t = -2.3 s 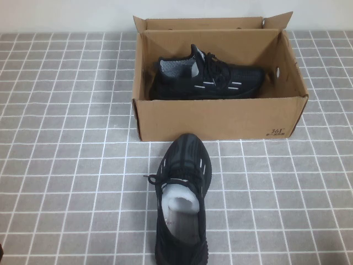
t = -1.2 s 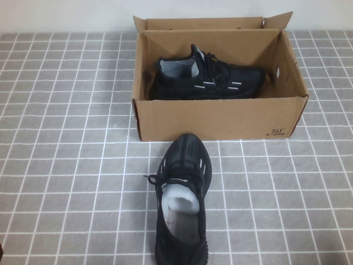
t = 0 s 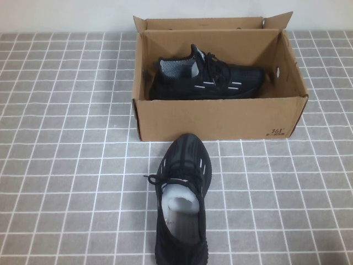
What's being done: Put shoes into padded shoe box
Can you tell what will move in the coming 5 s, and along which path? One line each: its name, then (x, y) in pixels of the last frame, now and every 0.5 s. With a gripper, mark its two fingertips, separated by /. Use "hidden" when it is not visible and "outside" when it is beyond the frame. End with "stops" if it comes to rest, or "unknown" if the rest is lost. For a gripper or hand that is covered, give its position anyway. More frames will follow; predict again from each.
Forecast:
black knit sneaker with white stuffing: (183, 202) (183, 202) (183, 202) (183, 202) (183, 202) (183, 202) (183, 202) (183, 202) (181, 204) (204, 158) (228, 105)
robot's left gripper: outside outside outside outside (90, 121)/(90, 121) (164, 165)/(164, 165) (163, 151)/(180, 192) (169, 161)/(184, 200) (180, 185)/(181, 186) (203, 130)/(204, 131) (231, 20)/(232, 20)

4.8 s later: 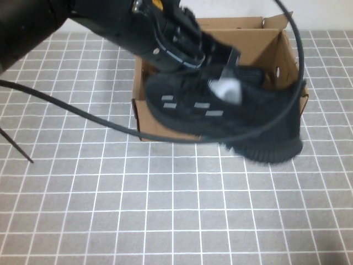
black knit sneaker with white stuffing: (229, 110) (228, 97) (227, 83) (226, 72) (225, 76) (220, 86) (223, 78) (227, 76) (225, 88) (226, 91) (226, 93)
robot's left gripper: (221, 71)/(222, 71) outside (234, 29)/(234, 28) (239, 38)/(240, 37) (241, 40)/(242, 40) (236, 66)/(236, 65) (241, 41)/(241, 41) (242, 52)/(243, 51) (233, 67)/(250, 56) (207, 40)/(214, 37) (196, 91)/(196, 91)

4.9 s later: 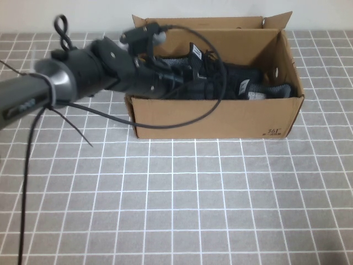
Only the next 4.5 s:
robot's left gripper: (196, 88)/(196, 88) (196, 58)/(196, 58) outside (27, 99)/(27, 99) (39, 196)/(39, 196) (9, 101)/(9, 101) outside outside outside outside

